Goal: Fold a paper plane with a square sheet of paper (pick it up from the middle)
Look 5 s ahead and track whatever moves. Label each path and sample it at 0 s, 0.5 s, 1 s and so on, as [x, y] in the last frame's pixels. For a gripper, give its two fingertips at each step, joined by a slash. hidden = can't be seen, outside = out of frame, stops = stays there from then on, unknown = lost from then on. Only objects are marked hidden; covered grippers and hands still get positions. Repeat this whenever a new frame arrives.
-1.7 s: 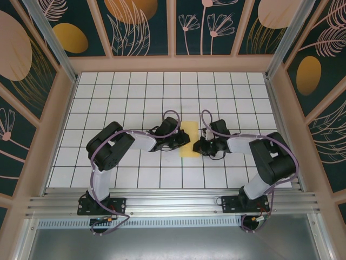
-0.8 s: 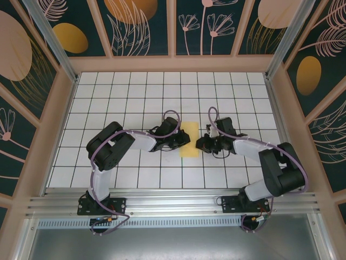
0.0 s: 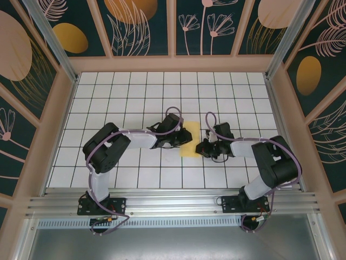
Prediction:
robot's left gripper: [189, 140]/[191, 139] [192, 146]/[193, 146] [189, 144]/[190, 143] [181, 136]/[183, 135] [180, 129]/[182, 128] [190, 141]/[191, 140] [189, 140]/[190, 139] stops
robot's right gripper: [195, 151]/[196, 152] [195, 151]/[196, 152] [196, 152]/[196, 152] [196, 152]/[196, 152] [196, 152]/[196, 152] [196, 152]/[196, 152] [201, 159]/[201, 159] [200, 143]/[204, 146] [197, 143]/[201, 145] stops

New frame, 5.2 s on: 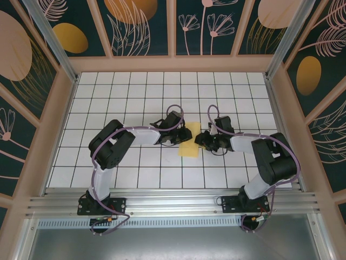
yellow paper sheet: [189, 139] [189, 139] [190, 138] [196, 121] [198, 127] [184, 137] [181, 139] stops
robot's left gripper: [187, 138]/[190, 137] [187, 138]/[190, 137] [185, 136]/[189, 134] [158, 127]/[165, 123] [127, 136]/[137, 127] [111, 141]/[120, 130] [125, 140]/[134, 133] [166, 131]/[172, 128] [170, 132]/[175, 129] stops
robot's right gripper: [195, 142]/[198, 144] [194, 140]/[197, 141] [195, 141]/[195, 142] [200, 124]/[200, 124] [202, 130]/[202, 130] [176, 142]/[179, 141] [171, 134]/[179, 133] [193, 130]/[198, 133] [187, 132]/[192, 134] [185, 133]/[189, 135] [184, 132]/[188, 134]

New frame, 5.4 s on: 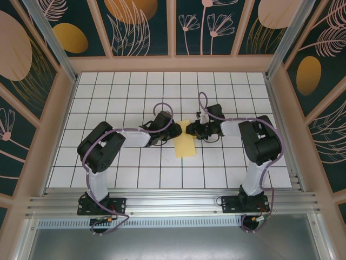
robot's left gripper: [174, 132]/[179, 130] [167, 136]/[175, 135] [176, 149]/[186, 153] [181, 152]/[191, 160] [180, 150]/[183, 152] [184, 153]/[184, 153] [183, 152]/[183, 152] [185, 154]/[185, 155] [184, 154]/[184, 155] [181, 153]/[182, 153] [179, 151]/[179, 151]
robot's right gripper: [185, 132]/[188, 134] [191, 136]/[191, 136] [189, 138]/[190, 138] [189, 136]/[189, 136] [190, 137]/[190, 138] [194, 135]/[198, 138] [197, 128]/[198, 129] [189, 126]/[190, 127] [188, 133]/[189, 133] stops

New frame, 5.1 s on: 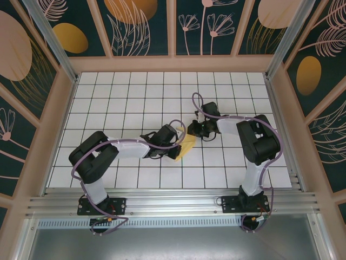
robot's right gripper: [188, 133]/[189, 133] [188, 133]/[189, 133] [188, 133]/[189, 133] [188, 133]/[189, 133] [188, 133]/[189, 133] [188, 132]/[190, 133] [194, 130]/[194, 130] [188, 143]/[188, 143] [188, 147]/[188, 147] stops

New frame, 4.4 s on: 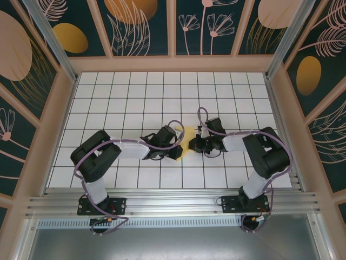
robot's left gripper: [179, 151]/[181, 152] [175, 147]/[181, 148] [185, 145]/[188, 145] [184, 153]/[186, 152] [182, 155]/[184, 155] stops
robot's right gripper: [188, 147]/[188, 147] [188, 147]/[188, 147] [189, 147]/[189, 147] [189, 147]/[189, 147] [189, 147]/[189, 147] [188, 143]/[188, 143] [187, 147]/[187, 147] [191, 143]/[191, 143] [196, 138]/[196, 139] [199, 132]/[200, 132] [186, 142]/[187, 143]

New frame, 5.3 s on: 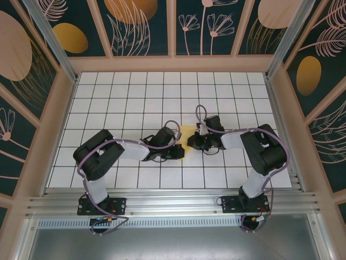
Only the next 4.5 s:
robot's left gripper: [183, 155]/[184, 155] [183, 153]/[185, 153] [187, 153]/[189, 153] [186, 156]/[187, 155] [185, 157]/[187, 156] [183, 159]/[185, 158] [189, 146]/[190, 145] [188, 147]/[190, 146] [182, 153]/[183, 153] [185, 151]/[186, 151]

